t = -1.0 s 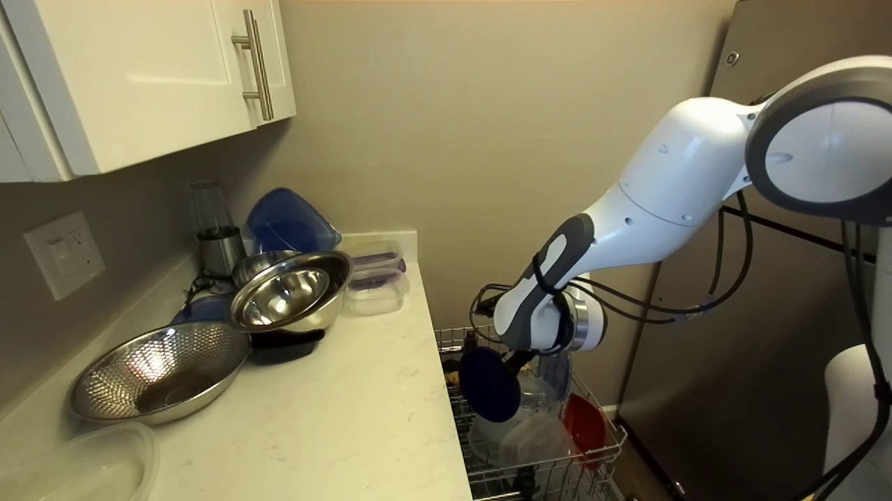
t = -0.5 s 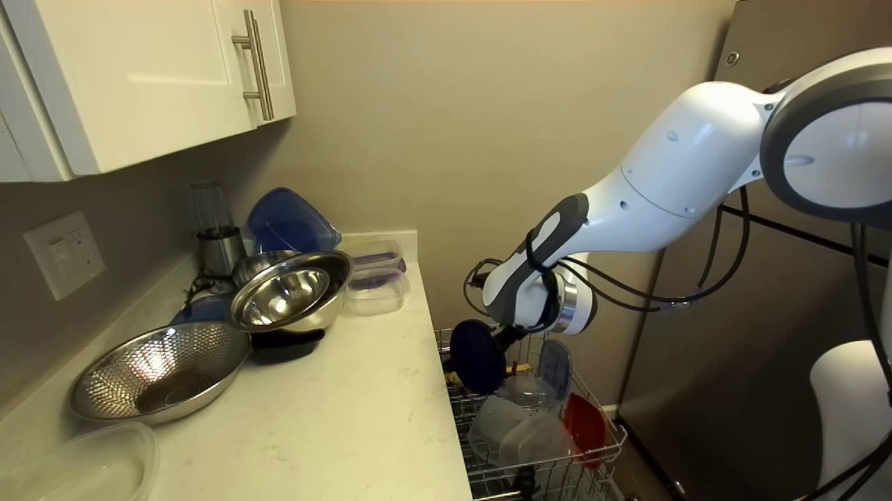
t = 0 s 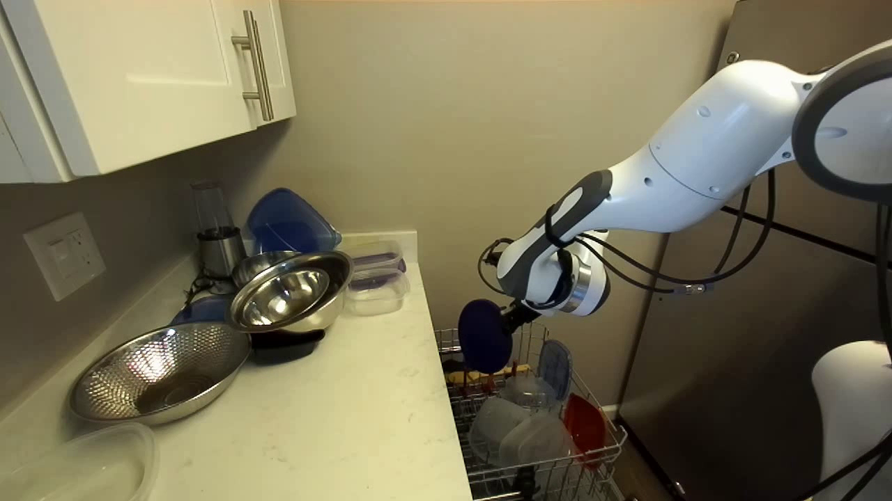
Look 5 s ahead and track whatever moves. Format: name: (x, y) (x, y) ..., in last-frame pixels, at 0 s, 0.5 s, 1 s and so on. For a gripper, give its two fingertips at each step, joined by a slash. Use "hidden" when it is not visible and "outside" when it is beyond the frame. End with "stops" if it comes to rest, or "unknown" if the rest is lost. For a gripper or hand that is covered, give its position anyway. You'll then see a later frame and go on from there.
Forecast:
dark blue round lid: (485, 337) (485, 337) (503, 339) (523, 342) (526, 344) (513, 347) (499, 351) (485, 355) (489, 351) (488, 349) (477, 352)
gripper: (505, 332)/(509, 331) (506, 333)/(510, 332) (521, 338)/(525, 337) (547, 340)/(551, 339) (544, 338)/(548, 338) (527, 338)/(530, 337) (510, 341)/(513, 341) (500, 347)/(504, 347) (505, 345)/(509, 345) (505, 343)/(509, 343) (491, 345)/(495, 345)

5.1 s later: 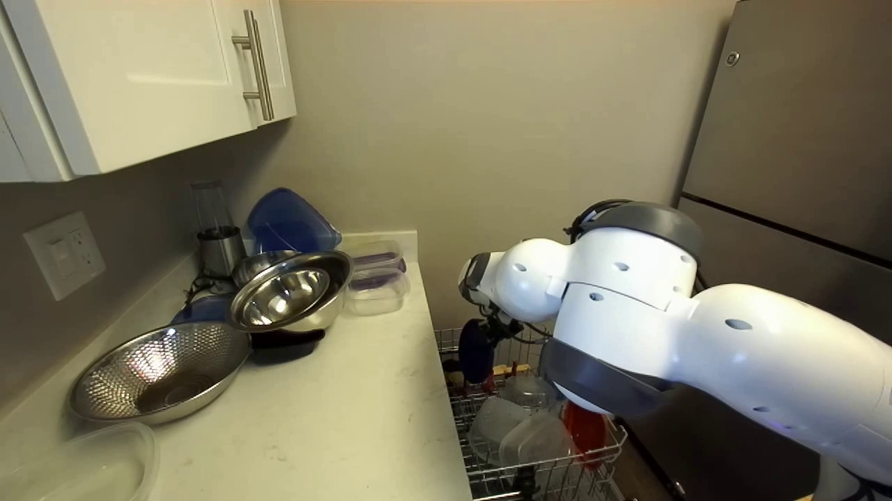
dark blue round lid: (475, 352) (471, 357) (469, 360) (471, 362) (475, 357) (477, 353) (475, 359) (473, 365) (471, 369) (466, 377) (459, 391)
gripper: (490, 346)/(494, 346) (486, 352)/(490, 352) (484, 352)/(487, 352) (482, 361)/(485, 361) (491, 351)/(495, 352) (485, 352)/(488, 353) (484, 359)/(487, 359) (484, 361)/(488, 361) (484, 361)/(488, 361) (479, 362)/(487, 362) (474, 360)/(496, 359)

